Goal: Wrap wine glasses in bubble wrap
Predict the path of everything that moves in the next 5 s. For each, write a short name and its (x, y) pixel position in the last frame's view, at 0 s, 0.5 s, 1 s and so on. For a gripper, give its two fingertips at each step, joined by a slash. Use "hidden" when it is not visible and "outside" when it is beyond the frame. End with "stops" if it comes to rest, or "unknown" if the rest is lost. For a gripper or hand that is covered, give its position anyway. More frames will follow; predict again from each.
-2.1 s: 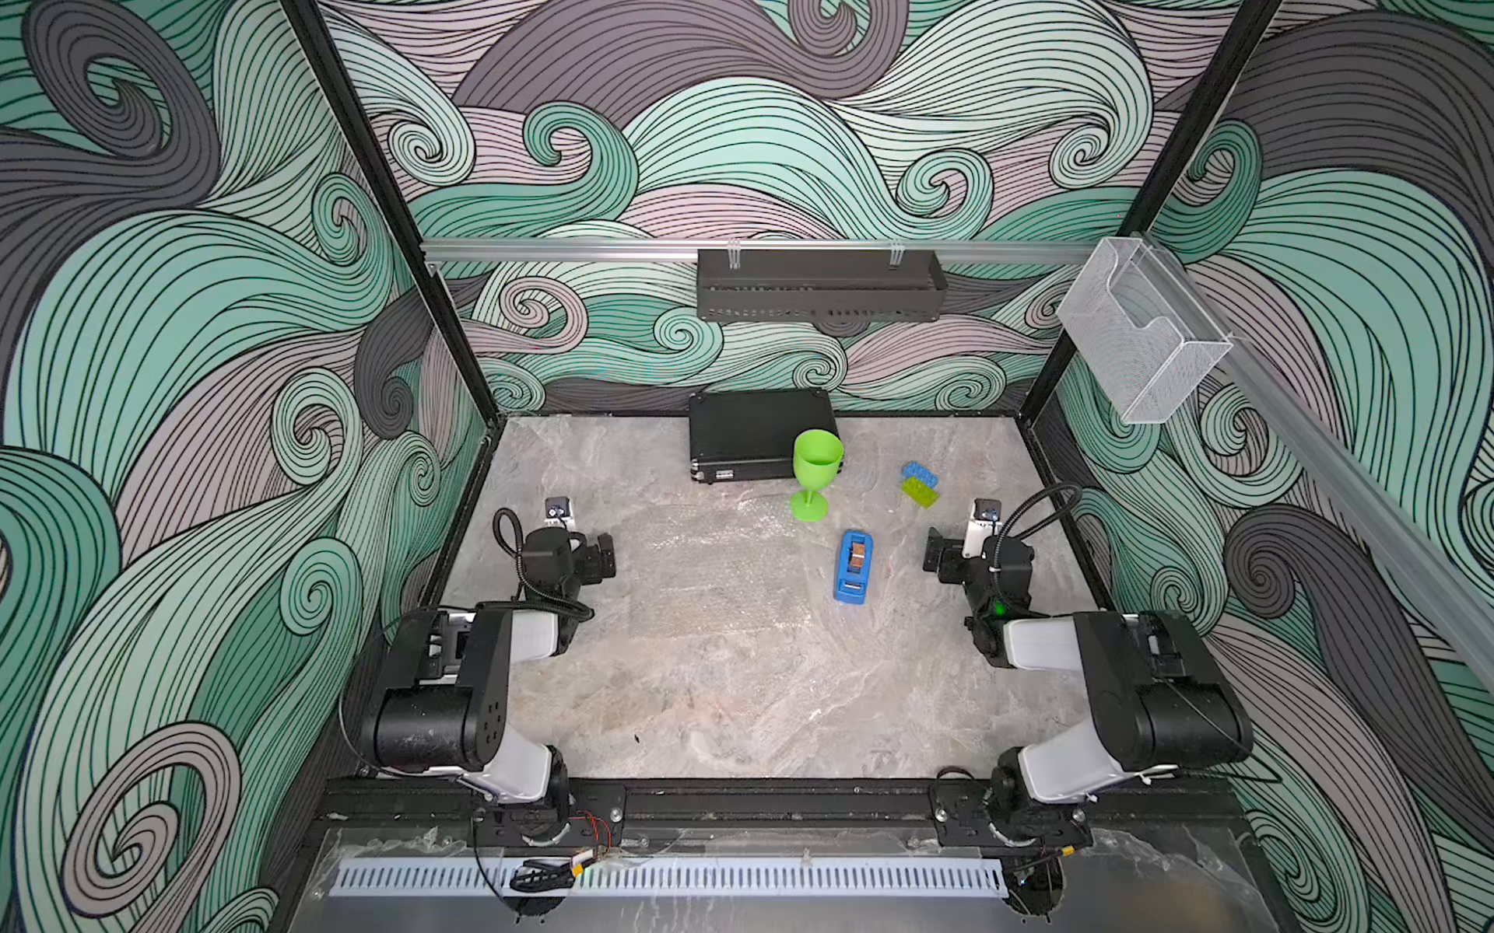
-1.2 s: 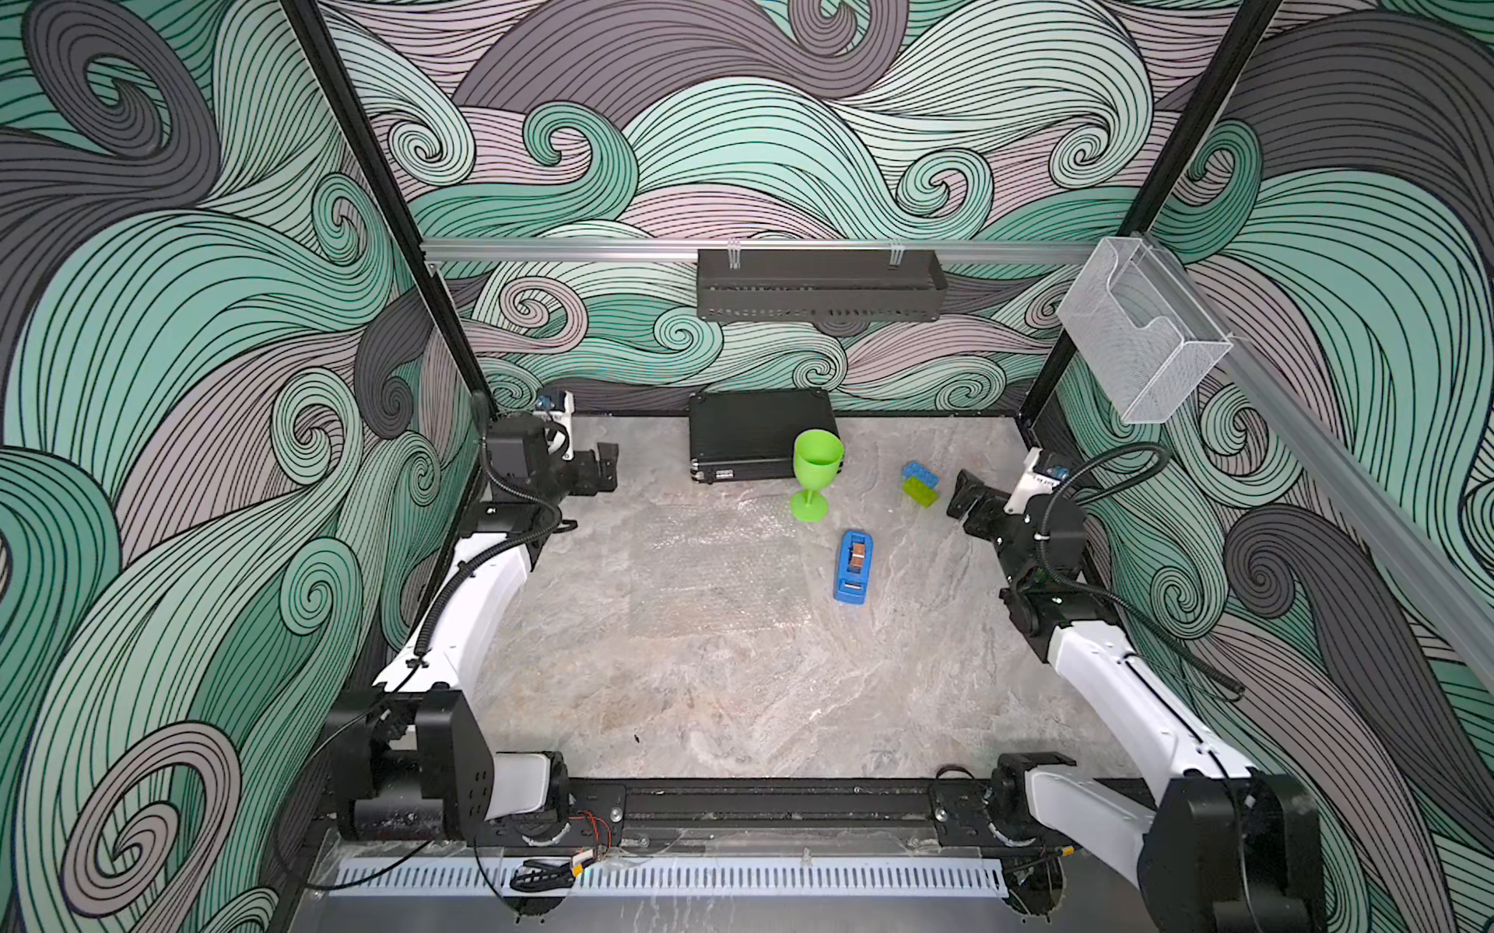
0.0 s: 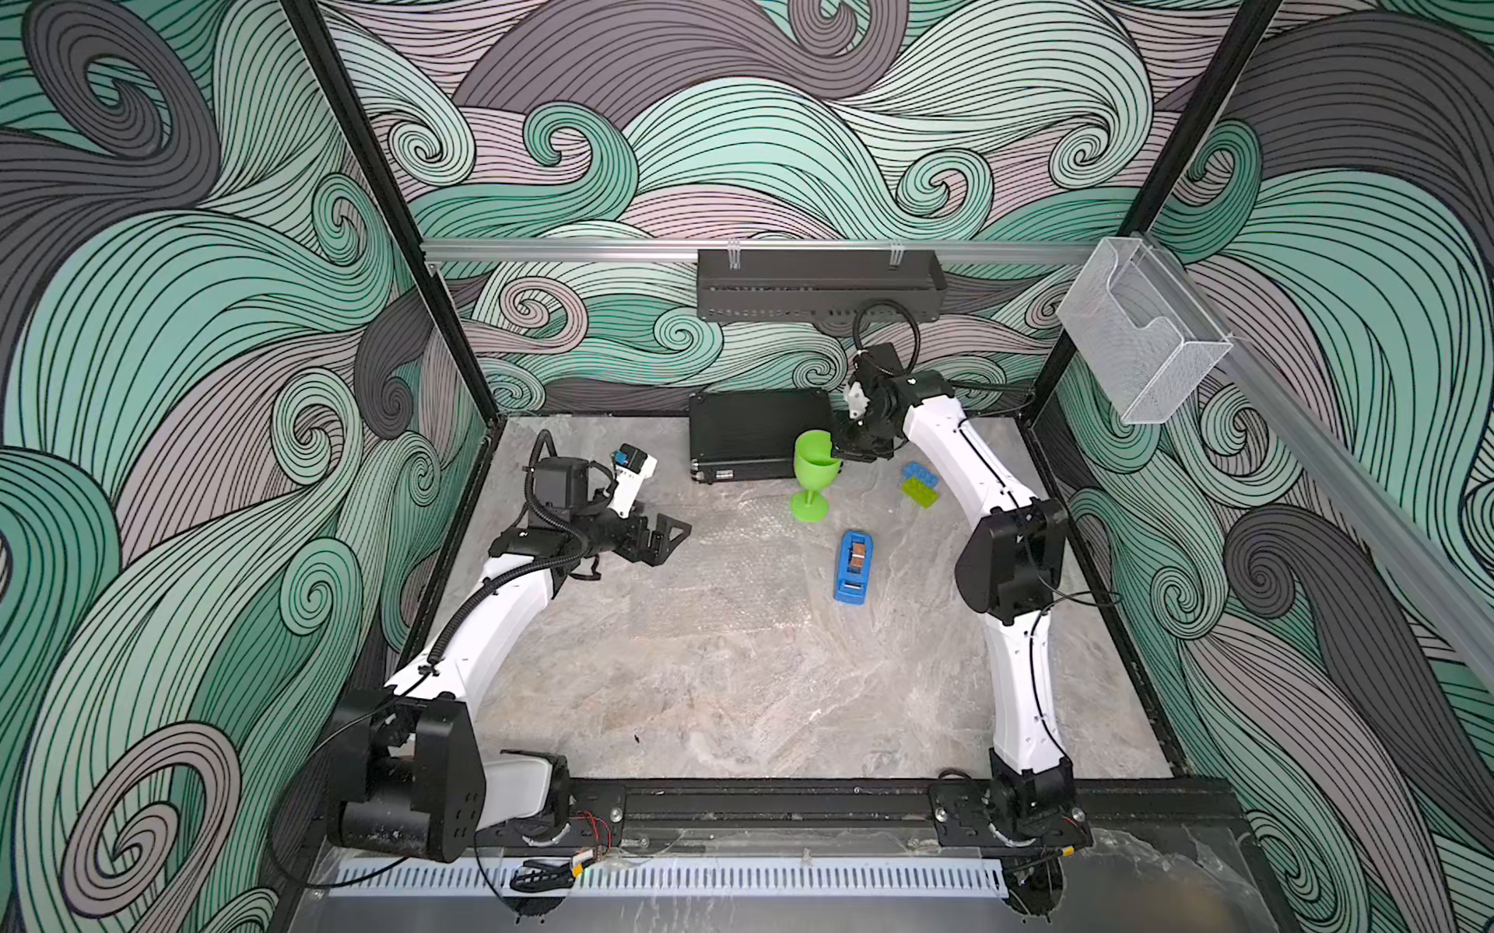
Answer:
green plastic wine glass: (815, 471) (838, 469) (796, 534) (771, 542) (755, 532) (732, 529) (730, 547) (732, 557) (733, 562) stops
robot's left gripper: (645, 507)/(688, 528) (678, 495)/(713, 521) (732, 533)/(752, 565) (746, 564)/(753, 577) (752, 575)/(754, 577) (741, 571)/(744, 569) (738, 582)/(740, 580) (740, 594)/(743, 592) (740, 594)/(743, 592) (740, 601)/(743, 599) (728, 604)/(751, 590)
robot's right gripper: (834, 453)/(842, 454) (872, 453)/(874, 453) (830, 512)/(832, 512) (805, 519)/(806, 520) (798, 503)/(820, 508) (814, 534)/(839, 541) (789, 557)/(813, 562) (792, 598)/(813, 601) (782, 605)/(801, 609) (786, 590)/(807, 595) (781, 565)/(806, 571)

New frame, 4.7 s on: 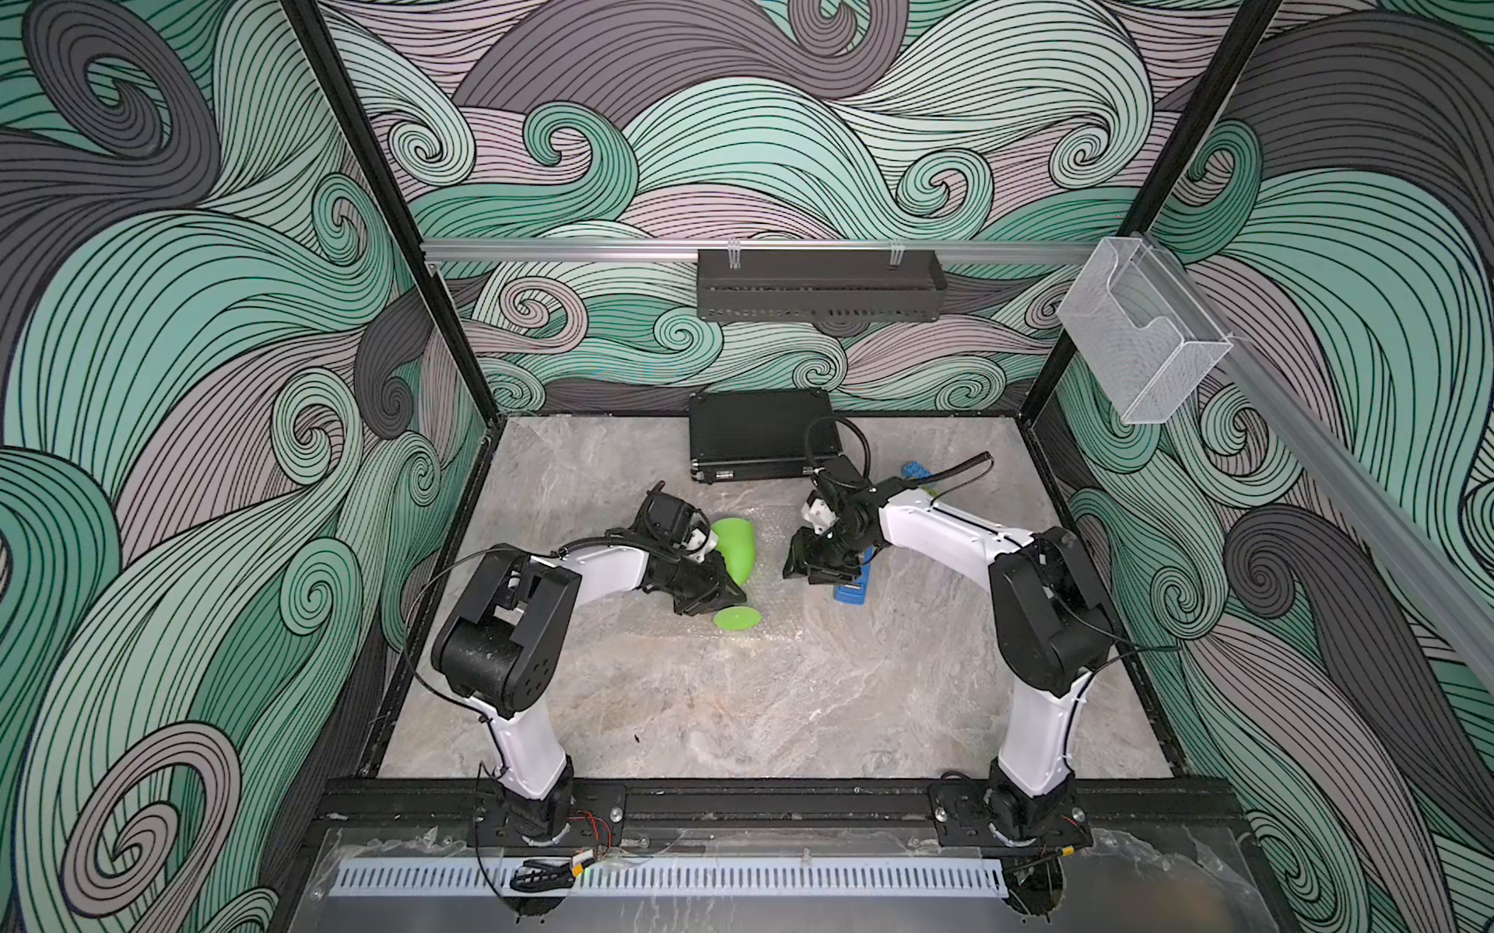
green plastic wine glass: (735, 567) (745, 569) (749, 571) (740, 570) (733, 569) (732, 569) (731, 569) (724, 570) (713, 571) stops
robot's left gripper: (739, 603)/(745, 599) (720, 578)/(749, 562) (715, 569)/(751, 548) (714, 570)/(747, 552) (710, 568)/(740, 551) (711, 568)/(739, 553) (710, 568)/(738, 552) (708, 568)/(738, 551) (695, 563)/(737, 542) (683, 558)/(724, 535) (681, 559)/(720, 535)
robot's right gripper: (785, 575)/(810, 581) (782, 569)/(809, 575) (777, 573)/(802, 580) (766, 575)/(780, 582) (768, 566)/(782, 575) (766, 578)/(784, 589) (754, 573)/(762, 581) (764, 571)/(765, 571) (754, 564)/(754, 564) (725, 557)/(725, 557) (710, 564)/(711, 564)

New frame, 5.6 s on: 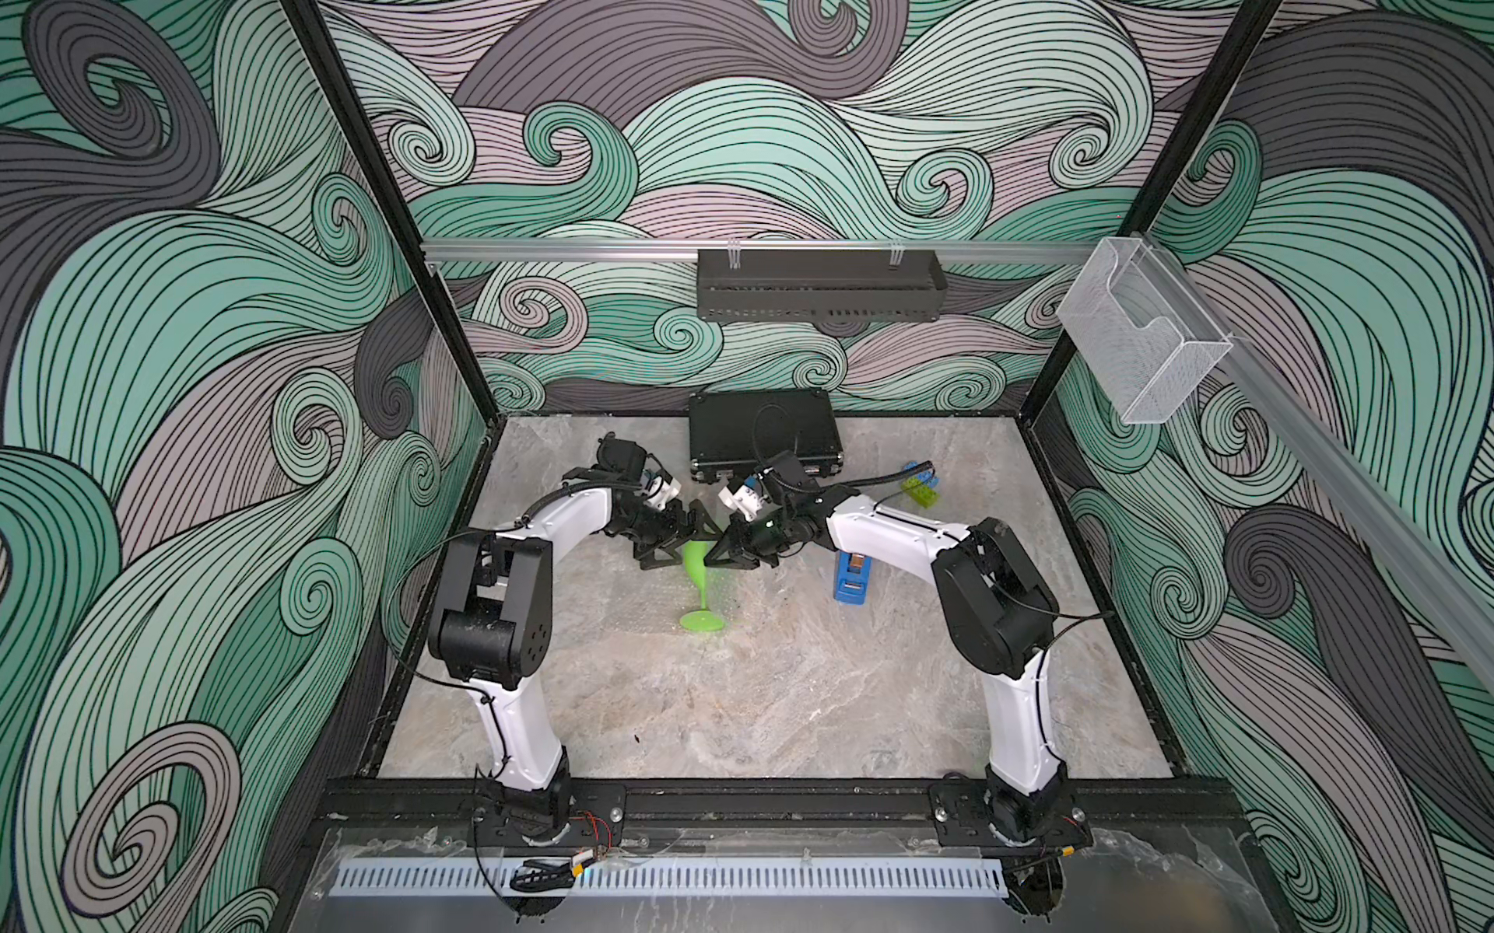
robot's left gripper: (683, 559)/(720, 536) (687, 561)/(710, 548) (690, 558)/(709, 548) (691, 558)/(709, 548) (688, 560)/(711, 548) (691, 598)/(710, 588) (703, 602)/(704, 601) (689, 610)/(707, 603) (632, 552)/(668, 541) (623, 569)/(654, 558) (646, 565)/(666, 547)
robot's right gripper: (707, 563)/(707, 563) (703, 562)/(703, 562) (726, 548)/(750, 557) (717, 519)/(755, 537) stops

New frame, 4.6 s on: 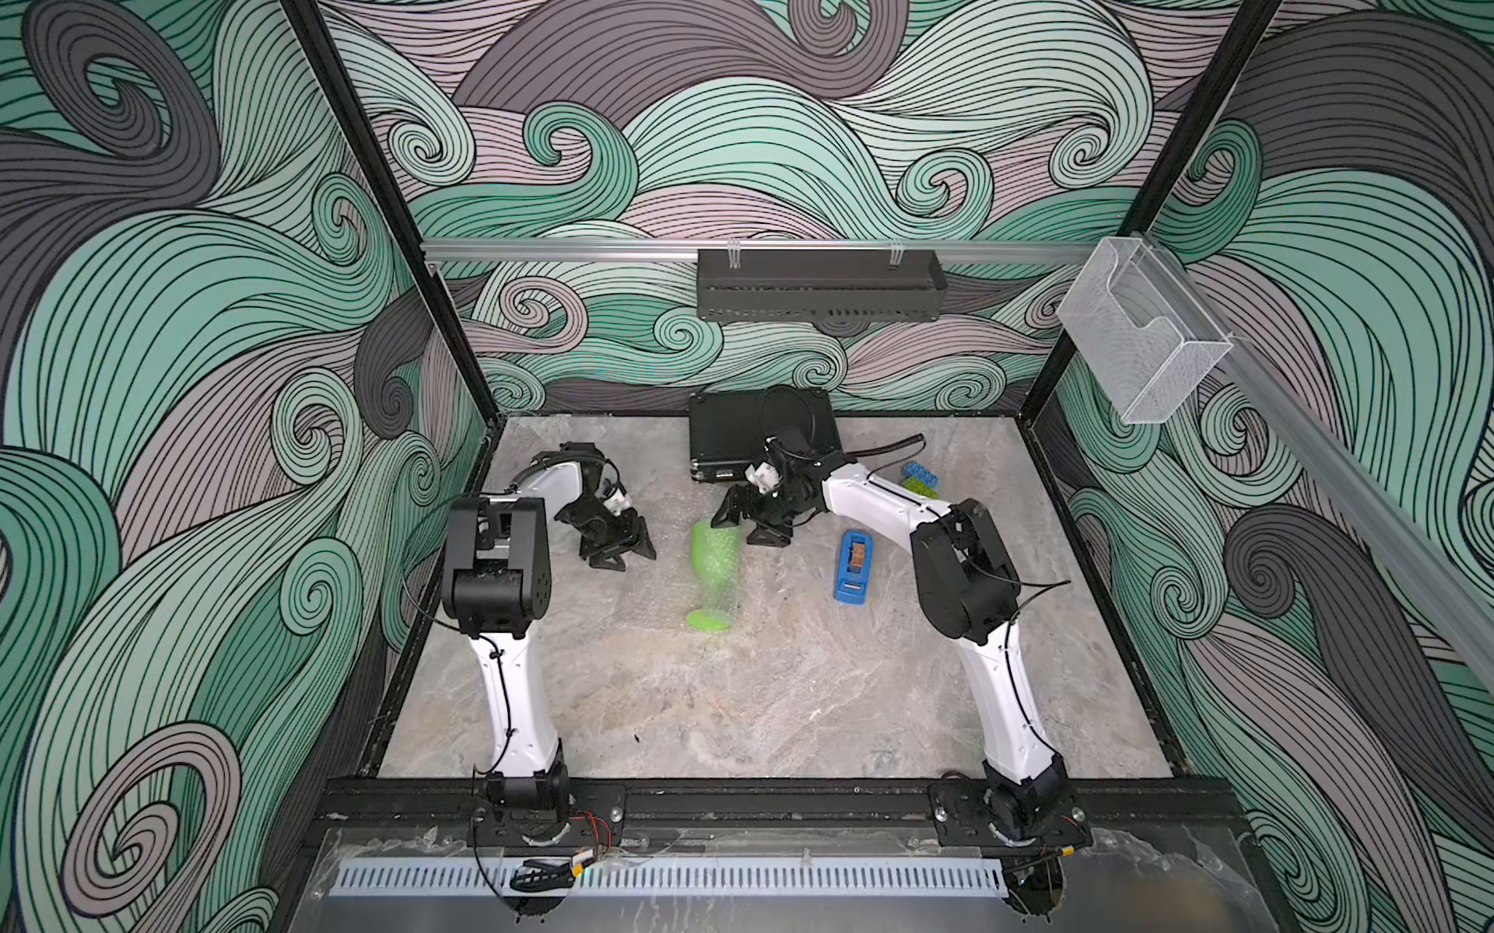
robot's left gripper: (627, 568)/(656, 557) (648, 563)/(668, 542) (654, 554)/(671, 522) (655, 538)/(670, 509) (656, 535)/(662, 526) (660, 526)/(661, 525) (681, 518)/(682, 516) (715, 526)/(717, 524) (636, 543)/(663, 519) (630, 554)/(660, 535) (660, 554)/(677, 531)

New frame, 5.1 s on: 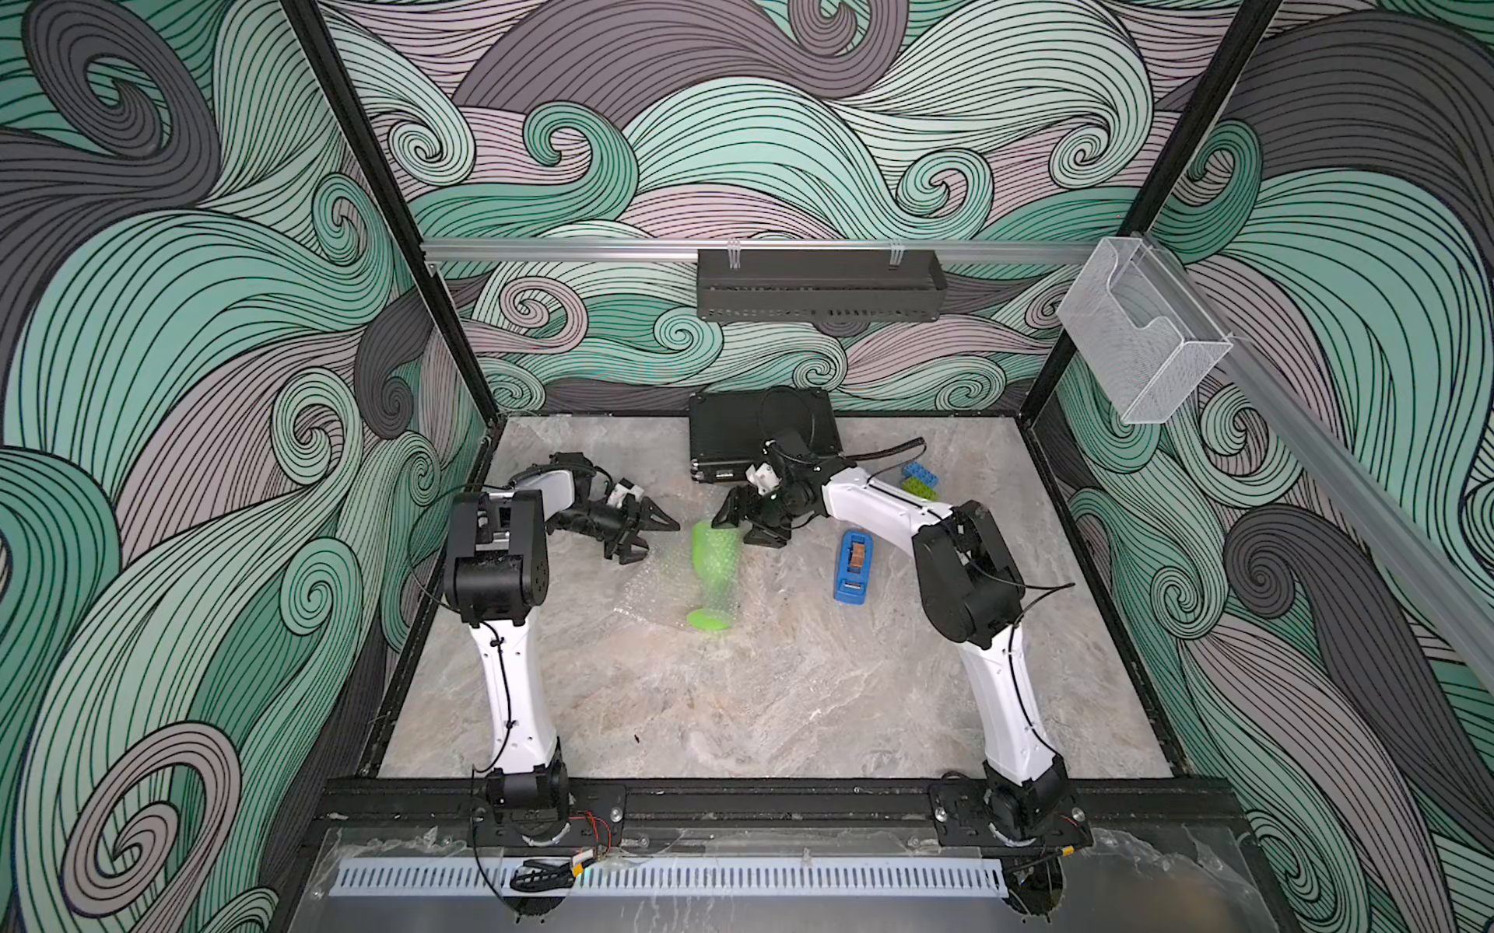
clear bubble wrap sheet: (689, 571) (691, 571) (691, 571) (696, 571) (729, 576) (733, 578) (731, 583) stops
robot's left gripper: (662, 551)/(677, 526) (665, 538)/(676, 506) (666, 524)/(668, 520) (677, 524)/(677, 522) (710, 526)/(711, 524) (715, 529)/(716, 525) (715, 533)/(722, 519) stops

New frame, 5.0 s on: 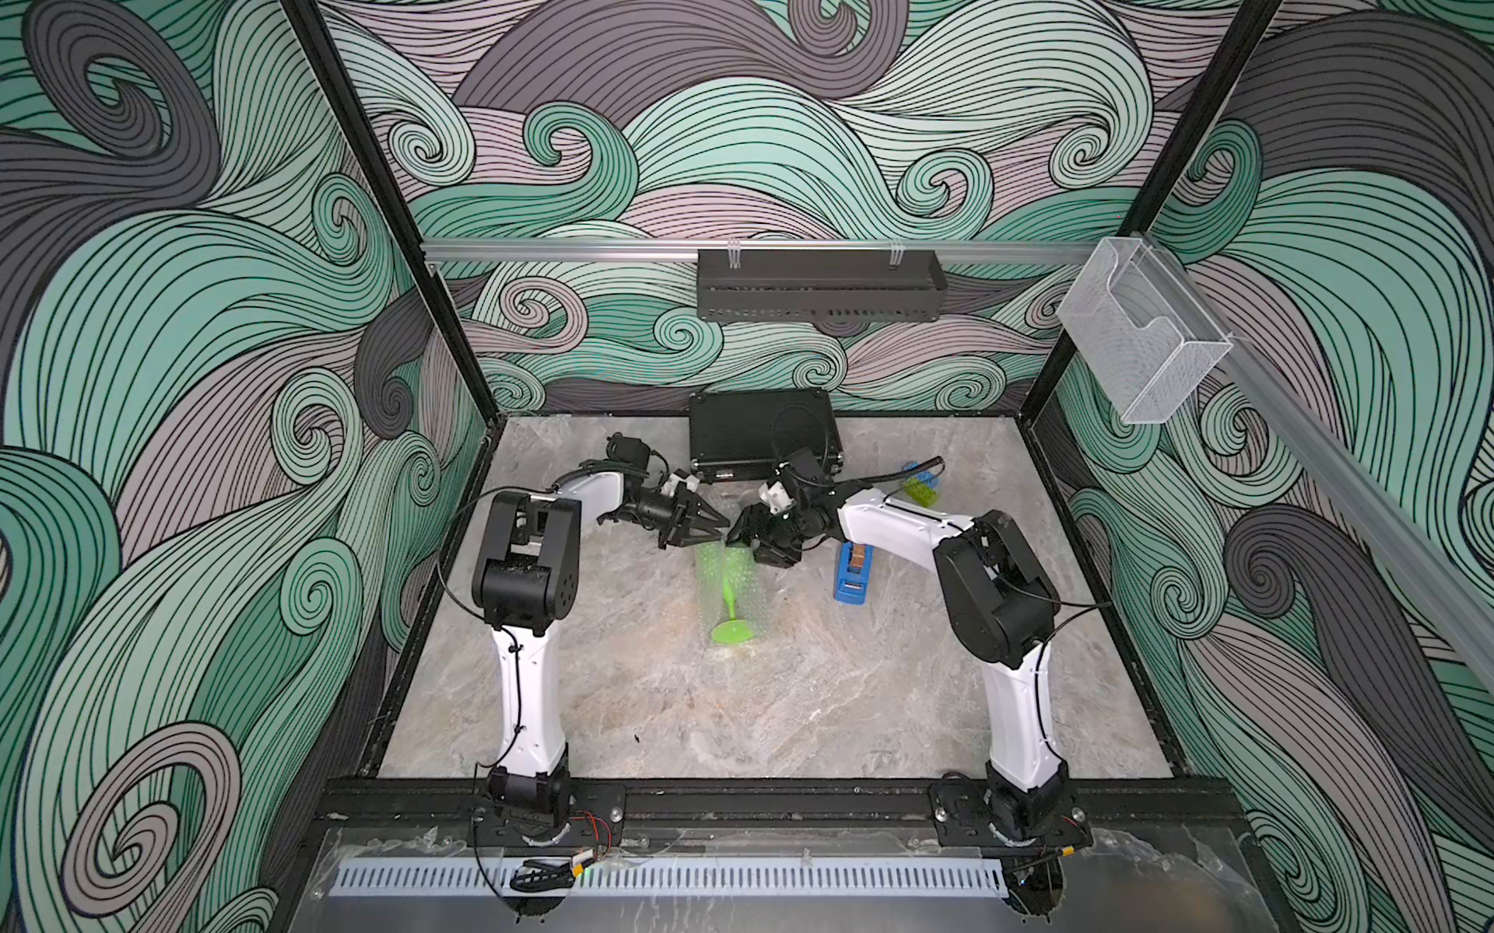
robot's left gripper: (723, 537)/(729, 525) (726, 540)/(734, 528) (729, 540)/(736, 528) (730, 540)/(737, 529) (729, 540)/(739, 524) (715, 543)/(736, 518) (690, 569)/(726, 544) stops
robot's right gripper: (725, 545)/(750, 559) (739, 560)/(765, 574) (724, 556)/(744, 566) (736, 563)/(736, 563) (737, 570)/(738, 570) (730, 567)/(730, 567) (727, 567)/(728, 567) (727, 567)/(728, 567) (731, 567)/(744, 572) (745, 606)/(760, 602) (732, 609)/(748, 604)

